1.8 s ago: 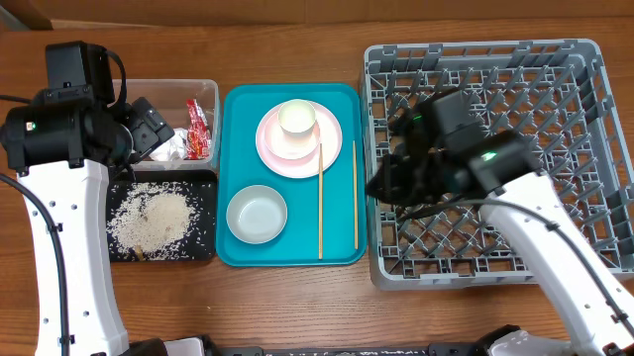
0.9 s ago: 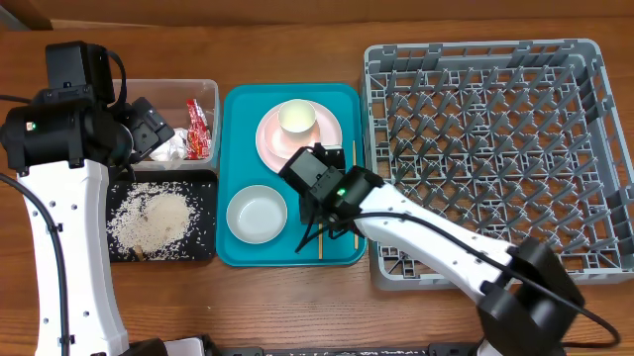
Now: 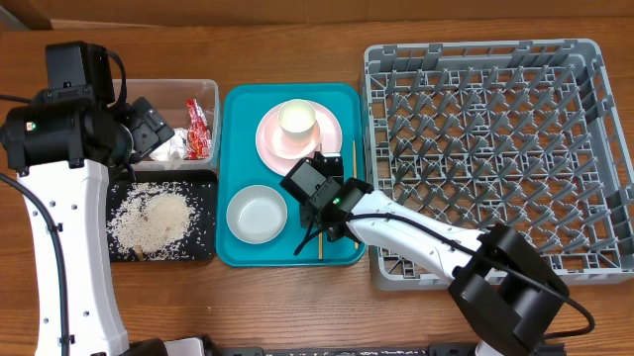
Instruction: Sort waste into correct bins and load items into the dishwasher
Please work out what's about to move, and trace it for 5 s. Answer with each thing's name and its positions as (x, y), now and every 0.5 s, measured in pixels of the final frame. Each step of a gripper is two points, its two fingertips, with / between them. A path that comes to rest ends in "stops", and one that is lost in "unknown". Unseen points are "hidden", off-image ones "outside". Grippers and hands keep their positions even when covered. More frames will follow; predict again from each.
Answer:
wooden chopstick: (320, 202) (320, 202) (320, 202) (321, 202) (327, 191) (357, 172) (397, 157) (392, 166) (387, 176) (382, 186) (380, 190)
robot's right gripper: (319, 206)/(327, 205) (316, 206)/(324, 205) (319, 208)/(327, 207) (319, 209)/(327, 208) (328, 212)/(329, 212) (369, 180)/(371, 180) (400, 165)/(401, 165) (395, 175)/(397, 175) (392, 177)/(398, 176) (393, 176)/(402, 175) (324, 184)/(336, 182)

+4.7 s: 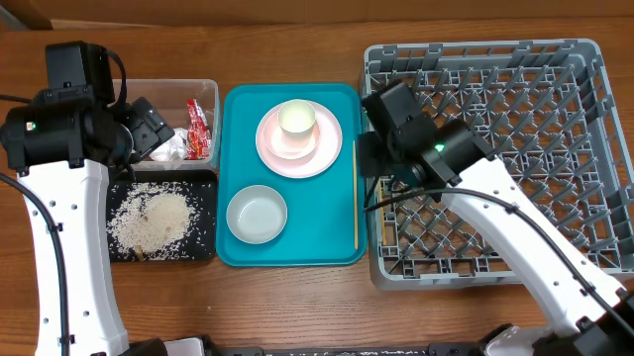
robot's right gripper: (367, 153)/(379, 151) (318, 207)/(330, 205) (319, 214)/(357, 214) (332, 215)/(345, 215) (336, 220)/(349, 220) (338, 219)/(351, 219) (339, 220)/(354, 220) (338, 218)/(353, 218) (343, 211)/(359, 212) stops

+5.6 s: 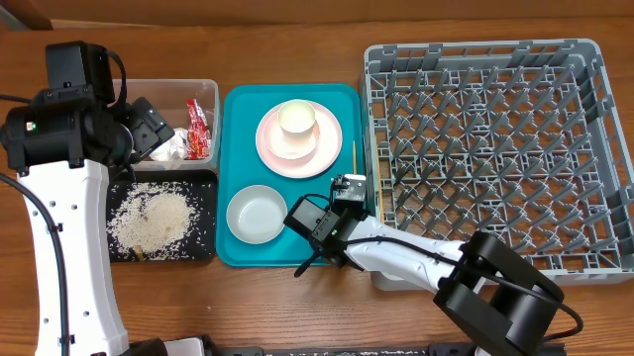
wooden chopstick: (355, 195) (355, 195) (353, 195) (350, 195) (348, 196) (346, 196) (347, 196) (347, 196) (348, 198) (349, 199) (368, 184)
robot's right gripper: (344, 215)/(362, 216) (344, 216)/(362, 217) (340, 221)/(359, 222) (335, 223)/(354, 224) (330, 225)/(348, 225) (323, 219)/(342, 218) (334, 203)/(352, 205) (338, 204)/(347, 205) (341, 206)/(349, 207) (350, 208)/(351, 208) (376, 162)/(376, 162)

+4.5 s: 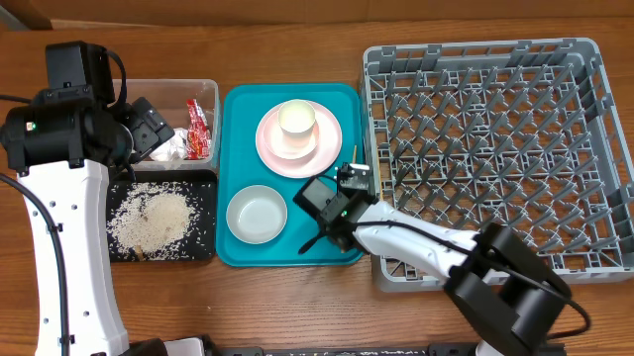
wooden chopstick: (349, 199) (368, 184) (388, 168) (398, 161) (396, 166) (393, 172) (388, 179) (384, 187) stops
robot's right gripper: (350, 208)/(351, 208) (376, 162)/(376, 162) (401, 173)/(401, 173) (397, 171)/(397, 171) (393, 178)/(395, 178) (383, 181)/(399, 180) (386, 191)/(399, 191) (395, 217)/(396, 217) (388, 222)/(388, 222) stops

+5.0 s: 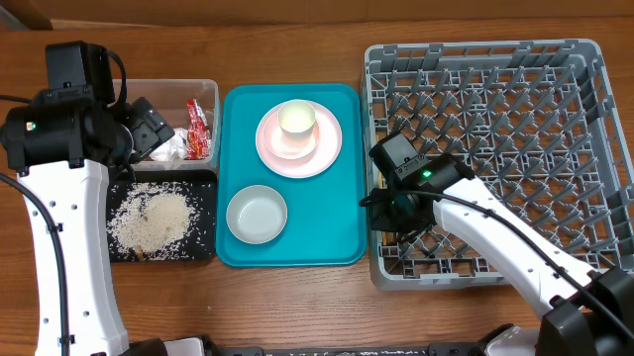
small grey bowl: (257, 214) (257, 214) (257, 214) (257, 214) (277, 217) (296, 216) (301, 215) (301, 215) (301, 215) (304, 215) (307, 218)
robot's right gripper: (386, 223)/(386, 223) (393, 205)/(401, 205) (286, 208)/(289, 206) (248, 226)/(251, 224) (289, 216)/(290, 216) (320, 205)/(321, 205) (283, 225)/(297, 219) (275, 239)/(291, 230) (279, 238)/(289, 233) (282, 239)/(290, 235) (290, 238)/(291, 237)

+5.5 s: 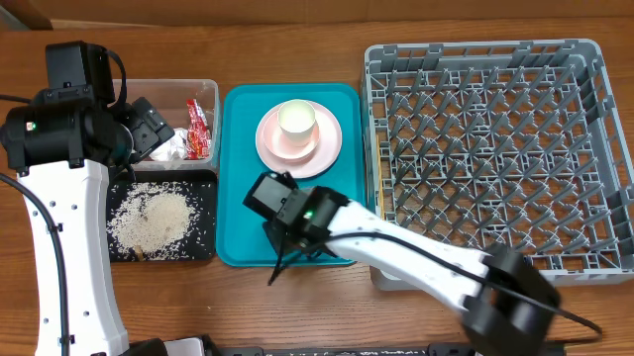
small grey bowl: hidden (346, 170) (371, 181) (397, 193) (401, 200) (399, 204) (400, 206) (401, 209) stops
robot's right gripper: (290, 230)/(290, 230) (336, 177)/(336, 177) (435, 158)/(435, 158) (417, 188)/(417, 188) (410, 202)/(410, 202) (408, 201)/(408, 201) (408, 205)/(408, 205) (420, 206)/(422, 207) (477, 197)/(482, 200) (427, 211)/(427, 211) (394, 220)/(394, 220)

